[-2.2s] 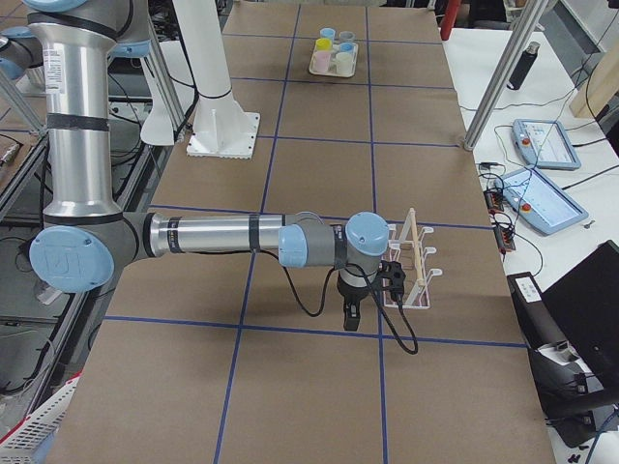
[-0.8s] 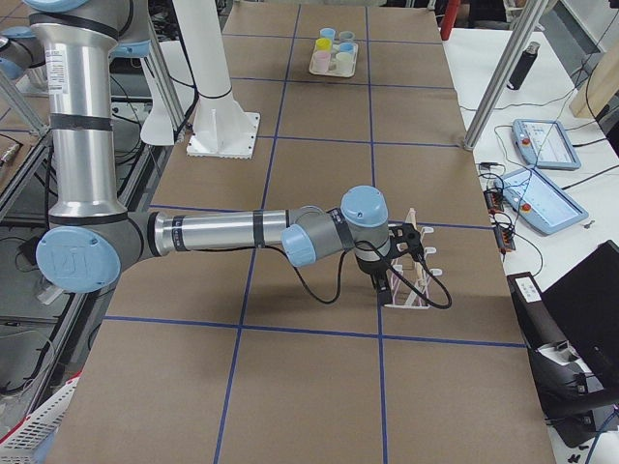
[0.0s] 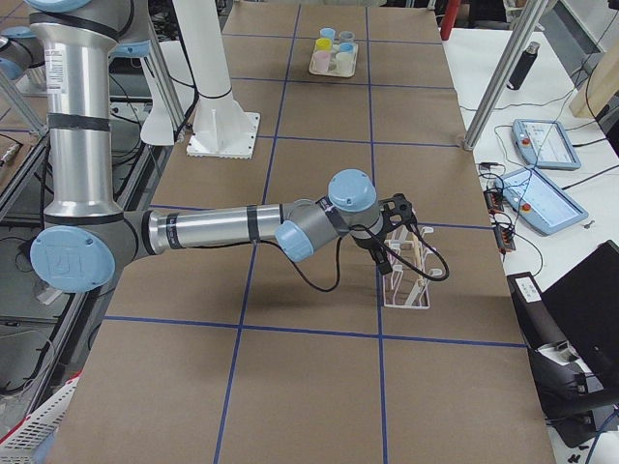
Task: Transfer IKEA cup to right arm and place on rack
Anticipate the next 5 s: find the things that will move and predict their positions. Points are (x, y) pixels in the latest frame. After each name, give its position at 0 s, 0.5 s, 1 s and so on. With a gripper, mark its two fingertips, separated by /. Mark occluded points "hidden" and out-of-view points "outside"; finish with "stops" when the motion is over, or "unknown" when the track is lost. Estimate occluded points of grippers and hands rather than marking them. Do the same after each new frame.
grey cup: (346, 39) (346, 39) (346, 39) (346, 39) (346, 39) (346, 39) (347, 38) (351, 34) (366, 17) hidden hidden
robot's left gripper: outside outside/(360, 6) (356, 16)/(352, 24) (352, 25)/(348, 32) (350, 31)/(348, 35) (349, 33)/(348, 36) (348, 35)/(348, 35) (352, 28)/(352, 28) (371, 5)/(371, 6) outside outside
robot's right gripper: (371, 234)/(384, 263) (353, 212)/(363, 239) (342, 199)/(350, 224) (340, 198)/(348, 223) (339, 198)/(347, 222) (339, 198)/(347, 223) (340, 198)/(347, 223) (348, 183)/(358, 206) (360, 149)/(375, 170) (363, 128)/(380, 147) (357, 98)/(373, 119)

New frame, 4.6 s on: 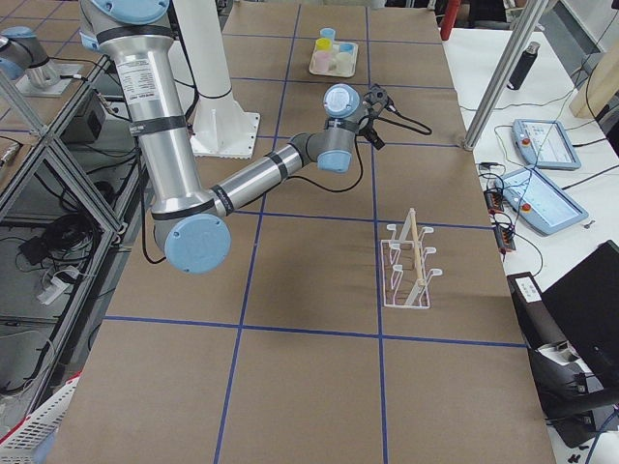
grey cup: hidden hidden (362, 6) (358, 8) (351, 12) (348, 16) (347, 20) (346, 24) (345, 28) stops
robot's left gripper: outside outside (359, 2)/(359, 1) (352, 7)/(352, 7) (345, 17)/(346, 17) (343, 21)/(343, 21) (342, 22)/(343, 22) (341, 26)/(341, 26) stops
robot's right gripper: (361, 123)/(378, 143) (357, 89)/(372, 109) (354, 60)/(371, 79) (345, 52)/(363, 67) (338, 51)/(359, 60) (335, 50)/(357, 56) (332, 47)/(354, 52) (331, 42)/(353, 46) (331, 41)/(352, 45) stops

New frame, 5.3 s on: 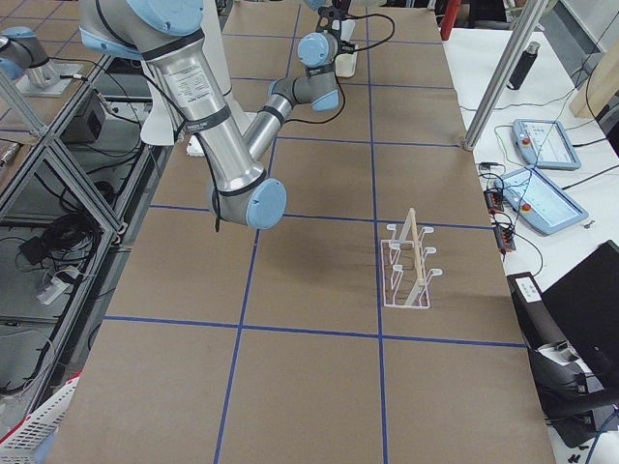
grey cup: (344, 30) (344, 31) (344, 32) (357, 41) (383, 61) (407, 85) (423, 128) (440, 170) (448, 203) (447, 221) (443, 232)
robot's left gripper: (340, 30)/(340, 29) (340, 29)/(340, 29) (336, 30)/(343, 22) (342, 27)/(351, 15) (354, 21)/(359, 13) (357, 14)/(358, 10) (359, 5)/(357, 7) (353, 7)/(350, 10) (349, 8)/(345, 11) stops
robot's right gripper: (330, 40)/(348, 44) (330, 41)/(348, 45) (330, 42)/(348, 46) (337, 50)/(354, 55) (363, 67)/(380, 74) (391, 97)/(408, 103) (413, 137)/(434, 137) (429, 185)/(454, 176) (445, 212)/(468, 199) (443, 228)/(463, 216) (436, 239)/(456, 228)

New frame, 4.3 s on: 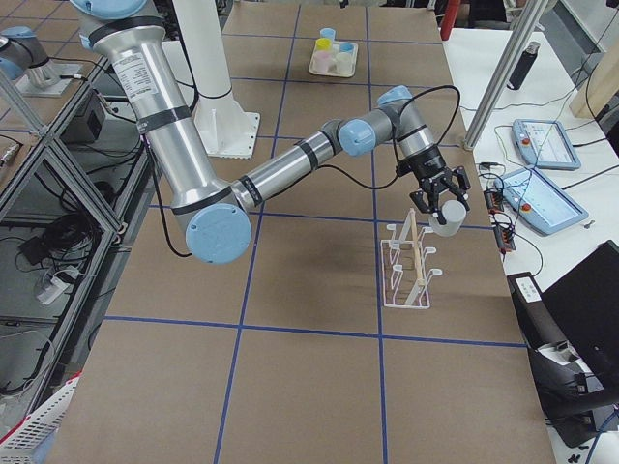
grey cup: (448, 218) (444, 229) (441, 240) (439, 244) (437, 246) (434, 249) (427, 255) (423, 258) stops
robot's right gripper: (445, 224)/(466, 211) (437, 236)/(457, 225) (436, 246)/(456, 236) (437, 249)/(456, 238) (434, 251)/(453, 240) (428, 254)/(447, 243) (423, 256)/(444, 245) (419, 253)/(446, 238) (425, 246)/(451, 230) (434, 224)/(460, 205) (424, 191)/(452, 170)

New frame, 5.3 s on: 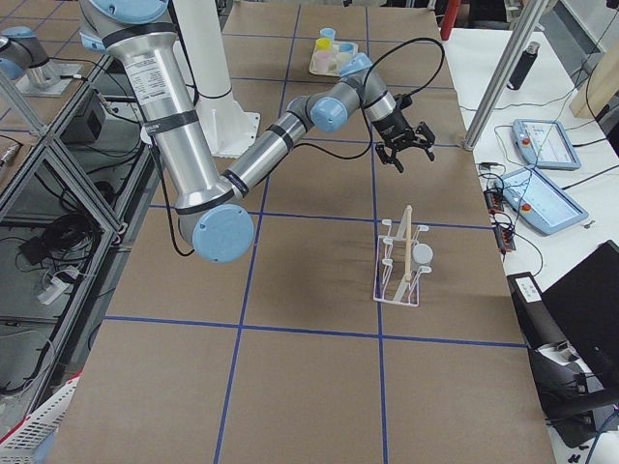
light blue cup: (327, 36) (327, 36) (327, 36) (327, 36) (327, 36) (327, 36) (327, 36) (327, 36) (328, 36) (331, 34) (339, 29)
robot's left gripper: (350, 4)/(347, 7) (354, 2)/(351, 6) (351, 5)/(348, 10) (338, 16)/(335, 23) (331, 21)/(327, 28) (329, 26)/(326, 31) (329, 29)/(327, 32) (330, 31)/(330, 33) (331, 32)/(331, 33) (333, 30)/(333, 31) (346, 17)/(346, 17)
robot's right gripper: (405, 172)/(434, 160) (372, 142)/(391, 148) (345, 114)/(357, 127) (335, 102)/(345, 115) (333, 101)/(343, 113) (332, 103)/(343, 115) (333, 104)/(343, 115) (333, 104)/(343, 116) (333, 104)/(343, 116) (332, 103)/(343, 115) (339, 92)/(350, 103)

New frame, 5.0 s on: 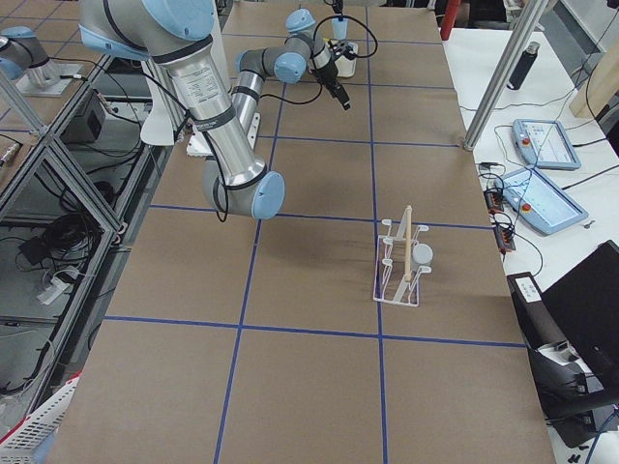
light blue cup: (339, 28) (352, 20) (364, 11) (367, 9) (360, 15) (355, 20) (351, 24) (348, 28) (345, 32) (342, 37) (340, 40)
robot's left gripper: (348, 16)/(348, 16) (362, 7)/(362, 7) outside (363, 10)/(363, 10) (356, 16)/(356, 16) (352, 18)/(352, 18) (348, 23)/(348, 23) (342, 27)/(343, 27) (340, 30)/(340, 30) (339, 36)/(339, 36) (338, 41)/(338, 40)
robot's right gripper: (339, 91)/(351, 102) (344, 84)/(357, 93) (344, 78)/(359, 84) (335, 66)/(353, 73) (330, 59)/(349, 65) (325, 55)/(345, 59) (325, 51)/(345, 55) (326, 50)/(346, 54) stops

